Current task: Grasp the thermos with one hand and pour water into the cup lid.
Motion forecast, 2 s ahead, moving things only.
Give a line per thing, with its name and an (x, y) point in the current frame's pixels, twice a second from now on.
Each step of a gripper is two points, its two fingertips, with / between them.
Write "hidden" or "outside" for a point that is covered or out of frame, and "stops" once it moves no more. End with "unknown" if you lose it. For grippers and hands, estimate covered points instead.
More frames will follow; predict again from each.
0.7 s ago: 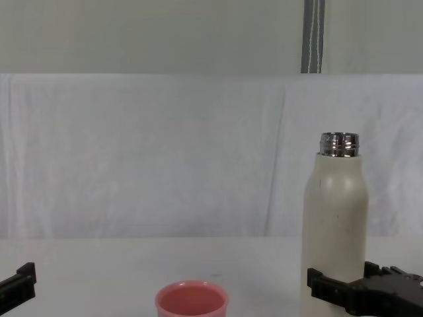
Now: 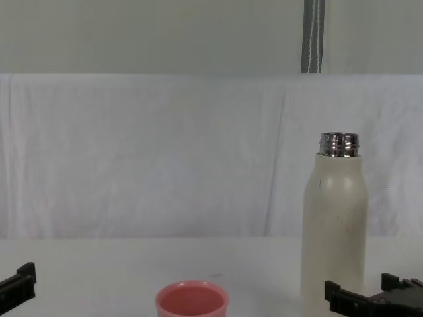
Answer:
robot's right gripper: (325, 282)/(379, 278) (344, 273)/(401, 270) (347, 250)/(407, 247) (348, 249)/(409, 245) (329, 242)/(392, 234)

